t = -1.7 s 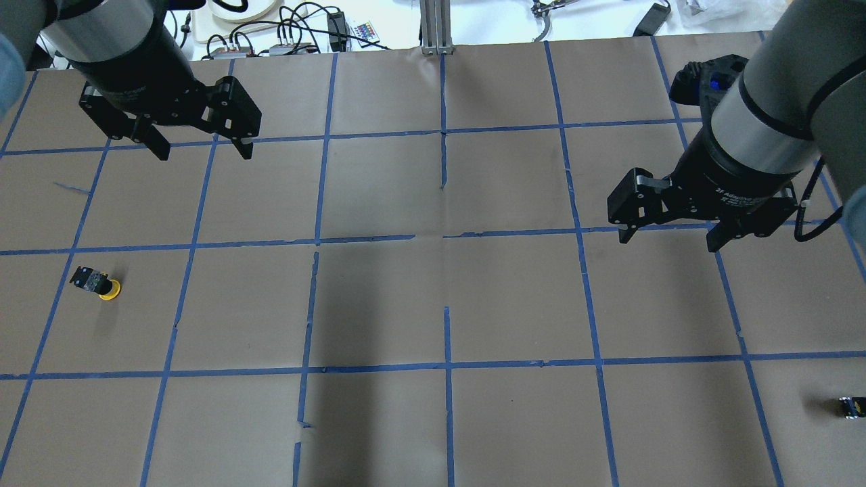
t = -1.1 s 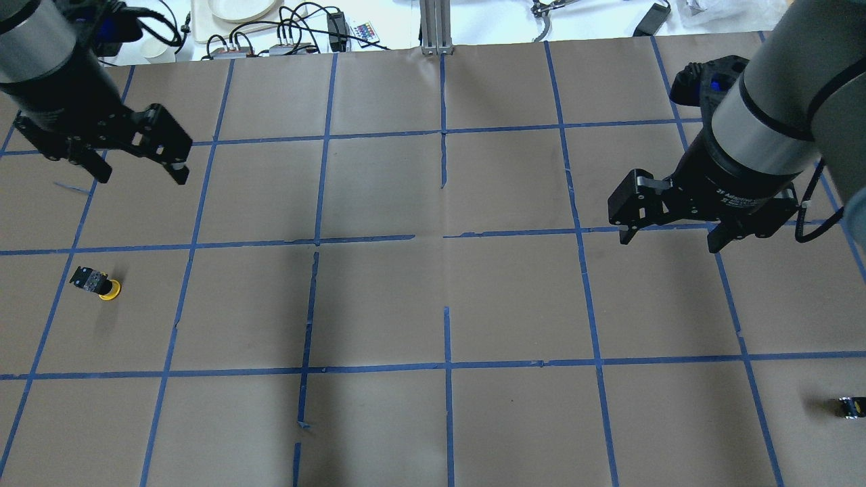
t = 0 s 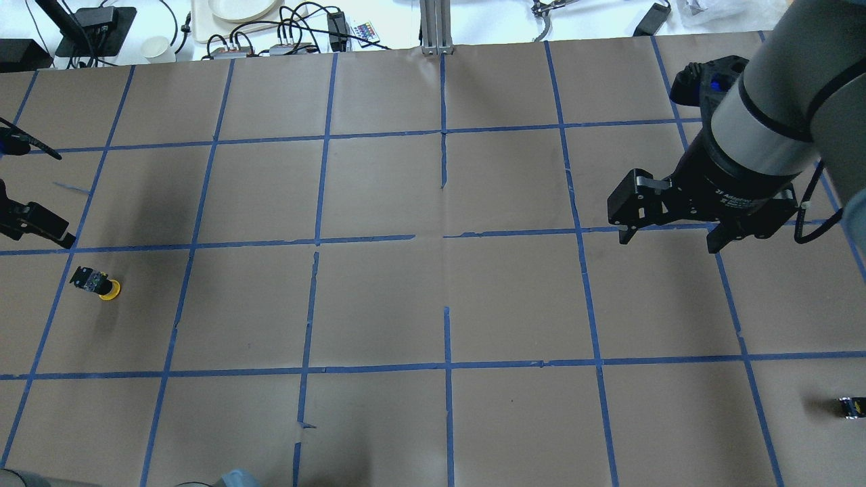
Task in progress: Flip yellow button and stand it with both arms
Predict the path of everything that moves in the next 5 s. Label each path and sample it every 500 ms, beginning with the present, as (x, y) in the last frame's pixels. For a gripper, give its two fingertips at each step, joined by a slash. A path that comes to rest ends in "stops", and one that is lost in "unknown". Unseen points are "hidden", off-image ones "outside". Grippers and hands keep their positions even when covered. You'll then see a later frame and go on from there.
yellow push button: (96, 283) (96, 283) (96, 283) (96, 283) (99, 280) (102, 278) (133, 272) (235, 260) (337, 247) (437, 180) (495, 97)
robot's left gripper: (19, 233)/(67, 241) (34, 257)/(77, 266) (50, 268)/(92, 279) (59, 271)/(97, 282) (67, 275)/(96, 284) (76, 276)/(90, 280) (102, 272)/(115, 276) (192, 292)/(201, 288) (307, 266)/(312, 253) (416, 193)/(423, 167) (470, 118)/(471, 81)
robot's right gripper: (626, 236)/(707, 245) (626, 237)/(707, 247) (626, 243)/(707, 253) (626, 247)/(706, 256) (626, 248)/(707, 256) (626, 248)/(707, 256) (626, 247)/(707, 256) (626, 246)/(705, 259) (619, 212)/(685, 254) (578, 145)/(617, 215) (566, 98)/(583, 174)

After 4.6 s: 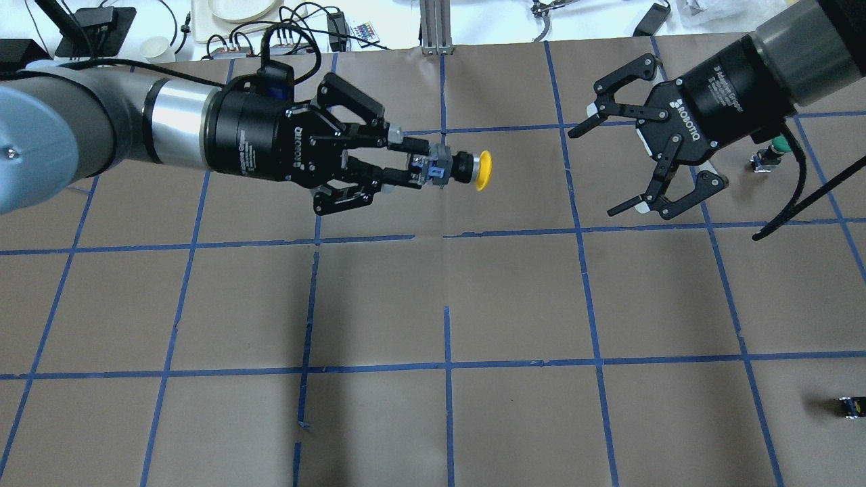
yellow push button: (451, 168) (496, 96) (501, 85) (503, 79) (503, 81) (503, 82) (503, 82) (503, 82) (503, 78) (531, 95) (572, 143)
robot's left gripper: (427, 179)/(433, 151) (473, 112)/(473, 75) (476, 107)/(475, 71) (478, 101)/(478, 65) (478, 104)/(479, 70) (478, 105)/(479, 72) (478, 104)/(479, 71) (478, 104)/(479, 71) (474, 115)/(475, 60) (458, 139)/(461, 48) (454, 112)/(459, 28)
robot's right gripper: (573, 139)/(609, 210) (567, 93)/(582, 168) (570, 63)/(579, 139) (558, 43)/(564, 127) (532, 46)/(539, 133) (528, 53)/(536, 137) (523, 60)/(529, 131) (518, 74)/(521, 112) (519, 65)/(521, 103) (539, 72)/(542, 110) (604, 152)/(622, 186)

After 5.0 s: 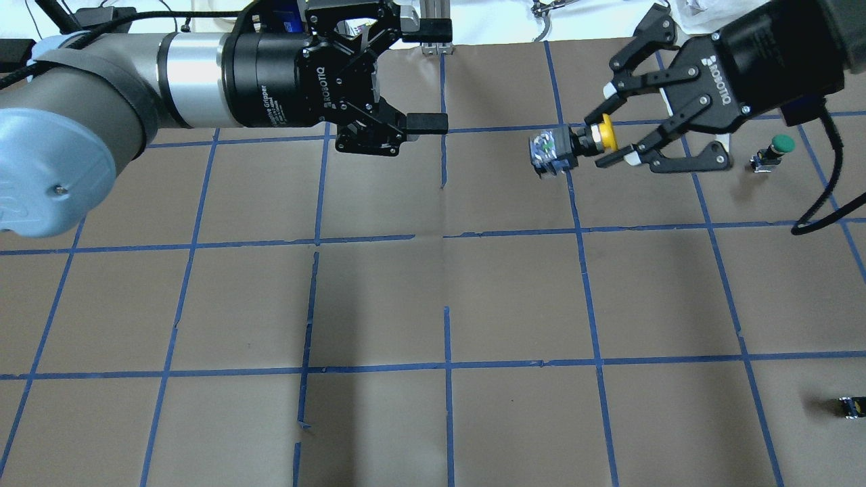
yellow push button: (572, 143) (707, 230) (786, 227) (817, 232) (816, 235) (807, 239) (804, 245) (800, 252) stops
robot's left gripper: (454, 112)/(459, 28) (455, 84)/(461, 5) (458, 53)/outside (455, 49)/outside (434, 68)/outside (377, 95)/(411, 21) (316, 134)/(367, 84) (242, 140)/(307, 118) (201, 143)/(270, 138) (183, 149)/(255, 145) (195, 157)/(266, 150)
robot's right gripper: (604, 152)/(622, 186) (707, 209)/(740, 225) (791, 209)/(826, 211) (816, 217)/(848, 215) (813, 223)/(841, 221) (808, 225)/(834, 223) (807, 237)/(831, 232) (801, 240)/(825, 236) (801, 243)/(825, 238) (802, 246)/(826, 241) (805, 254)/(832, 249)

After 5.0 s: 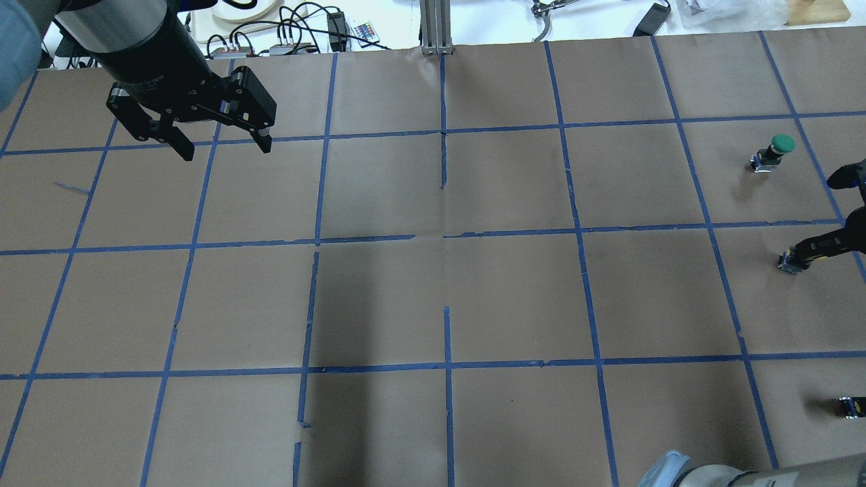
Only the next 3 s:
robot's left gripper: (195, 157)/(266, 150) (185, 156)/(258, 153) (180, 153)/(252, 153) (177, 150)/(250, 150) (174, 144)/(248, 144) (170, 141)/(244, 142) (167, 140)/(242, 141)
robot's right gripper: (805, 254)/(832, 249) (803, 251)/(855, 241) (820, 229)/outside (745, 215)/(815, 208) (649, 232)/(726, 235) (625, 193)/(701, 196) (622, 188)/(701, 190)

